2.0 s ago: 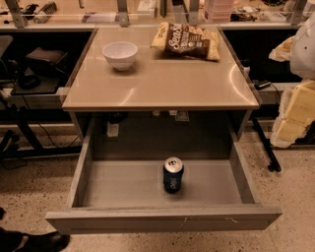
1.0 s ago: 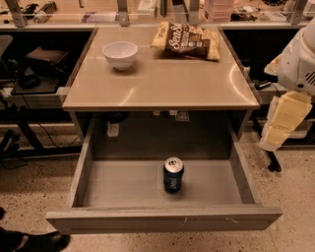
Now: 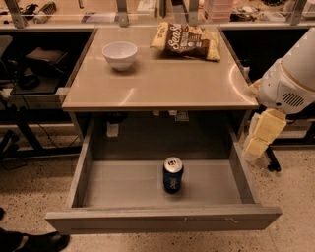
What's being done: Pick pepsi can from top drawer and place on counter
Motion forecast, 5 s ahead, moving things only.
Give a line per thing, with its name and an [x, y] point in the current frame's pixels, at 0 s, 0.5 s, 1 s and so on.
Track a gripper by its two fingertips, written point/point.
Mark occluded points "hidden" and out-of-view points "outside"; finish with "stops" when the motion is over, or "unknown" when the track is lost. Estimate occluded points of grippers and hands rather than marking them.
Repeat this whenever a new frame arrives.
robot gripper: [249, 157]/[246, 92] [224, 165]/[230, 103] [185, 183]/[196, 128] [182, 181]/[194, 128] [169, 181]/[184, 133] [158, 181]/[174, 139] [150, 184]/[166, 144] [154, 181]/[170, 143] [158, 179]/[177, 144] [161, 177]/[178, 151] [164, 173]/[182, 156]

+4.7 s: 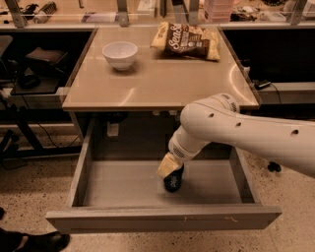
blue pepsi can: [174, 174] [177, 169] [168, 161] [150, 144] [125, 113] [121, 103] [139, 86] [158, 70] [171, 71] [180, 71] [180, 70]
robot gripper: [161, 176]/[179, 154] [165, 171]/[183, 157] [155, 163]/[174, 152] [134, 147]/[156, 134] [106, 117]/[129, 99] [101, 107]/[125, 90] [120, 89]/[141, 74] [140, 72]/[159, 58] [153, 72]/[171, 58] [161, 72]/[179, 57] [162, 72]/[179, 57]

